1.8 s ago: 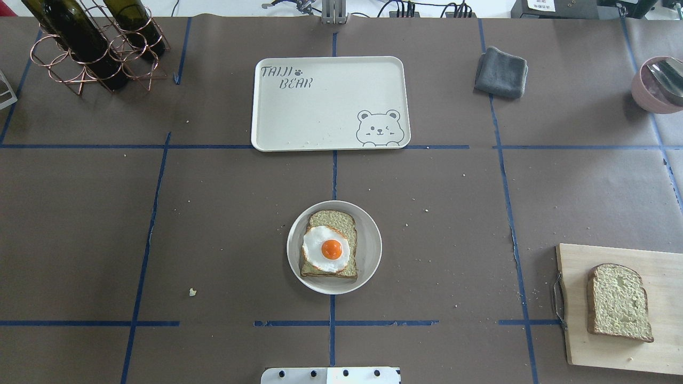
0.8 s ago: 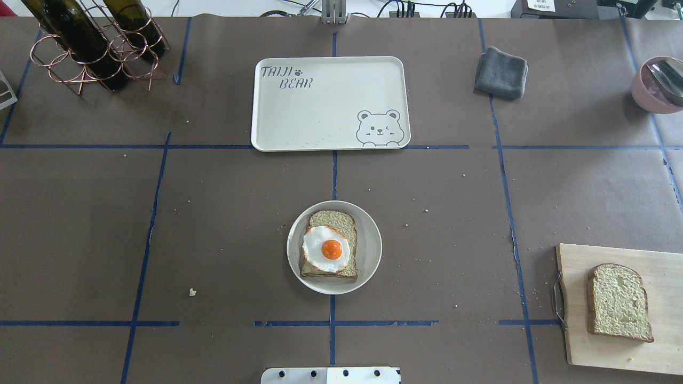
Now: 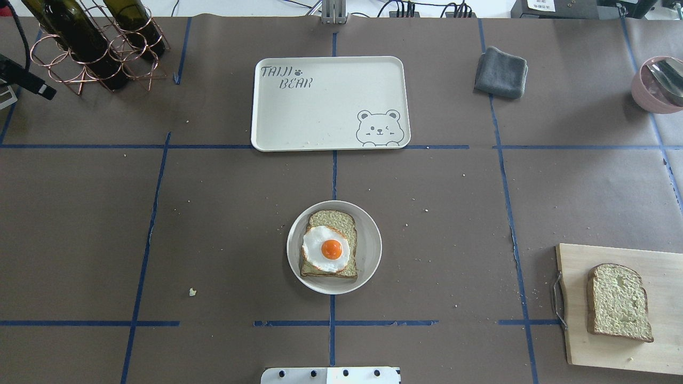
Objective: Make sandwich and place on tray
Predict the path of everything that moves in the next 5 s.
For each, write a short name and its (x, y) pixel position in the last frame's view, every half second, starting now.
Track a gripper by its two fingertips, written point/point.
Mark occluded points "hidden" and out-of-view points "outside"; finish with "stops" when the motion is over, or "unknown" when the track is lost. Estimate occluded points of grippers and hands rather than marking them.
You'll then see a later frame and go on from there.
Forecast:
robot's left gripper: (35, 80)/(68, 96) (93, 101)/(128, 106) (127, 120)/(162, 120) (138, 126)/(173, 126) stops
robot's right gripper: (679, 131)/outside (650, 180)/outside (653, 243)/outside (644, 280)/outside (626, 296)/(667, 302) (634, 302)/(668, 307) (635, 306)/(661, 310) (633, 309)/(657, 312) (637, 311)/(650, 313) (640, 313)/(643, 313) (633, 303)/(636, 303)

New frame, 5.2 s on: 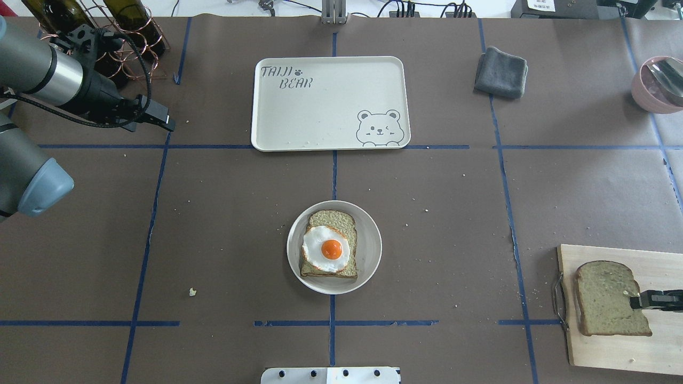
plain bread slice: (611, 299) (589, 237) (487, 193) (388, 207) (328, 231) (328, 233) stops
robot's left gripper: (137, 126)/(173, 126) (138, 126)/(173, 126) (138, 126)/(174, 127) (139, 127)/(174, 127) (140, 128)/(175, 128) (140, 129)/(175, 129) (142, 131)/(177, 131) (173, 140)/(209, 139) (233, 186)/(269, 181) (268, 229)/(292, 226) (282, 246)/(296, 245)
robot's right gripper: (630, 291)/(633, 292) (613, 242)/(615, 242) (512, 188)/(514, 189) (399, 215)/(402, 215) (350, 231)/(353, 232) (348, 235)/(351, 235) (341, 234)/(360, 237) (350, 205)/(388, 213) (392, 181)/(432, 185) (443, 156)/(483, 157) (473, 142)/(513, 142)

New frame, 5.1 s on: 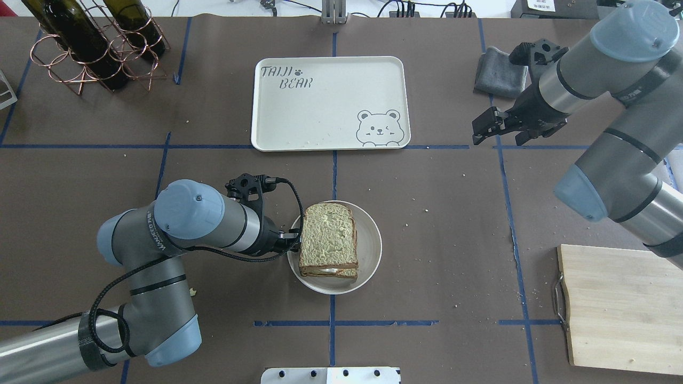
plain bread slice: (328, 238) (328, 238) (332, 237) (338, 220) (335, 184) (329, 134) (324, 104) (324, 94) stops
round white plate: (334, 247) (334, 247) (337, 247) (344, 230) (342, 195) (336, 144) (332, 111) (331, 99) stops
bread slice with egg: (330, 245) (330, 245) (333, 246) (340, 229) (338, 194) (333, 145) (329, 112) (328, 102) stops
fried egg: (327, 249) (327, 249) (330, 248) (337, 232) (335, 196) (331, 145) (327, 113) (327, 102) stops
robot's left gripper: (283, 246)/(297, 245) (287, 247)/(298, 246) (294, 248)/(296, 248) (300, 236)/(302, 236) (298, 209)/(300, 208) (299, 164)/(300, 163) (299, 132)/(300, 131) (301, 122)/(303, 121) (301, 122)/(303, 119) (281, 121)/(299, 103) (230, 122)/(260, 100)
robot's right gripper: (475, 141)/(514, 142) (484, 138)/(524, 140) (501, 135)/(540, 135) (553, 130)/(592, 125) (609, 128)/(649, 119) (680, 140)/outside outside outside stops

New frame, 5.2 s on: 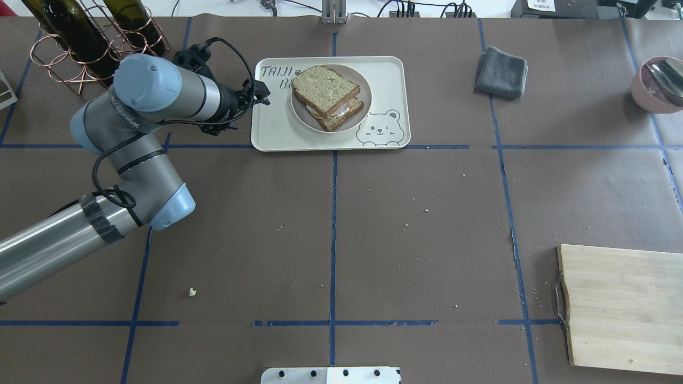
robot's left gripper: (215, 114)/(245, 90) (172, 100)/(203, 77) (74, 84)/(116, 85) outside/(32, 75) outside outside outside outside outside outside outside

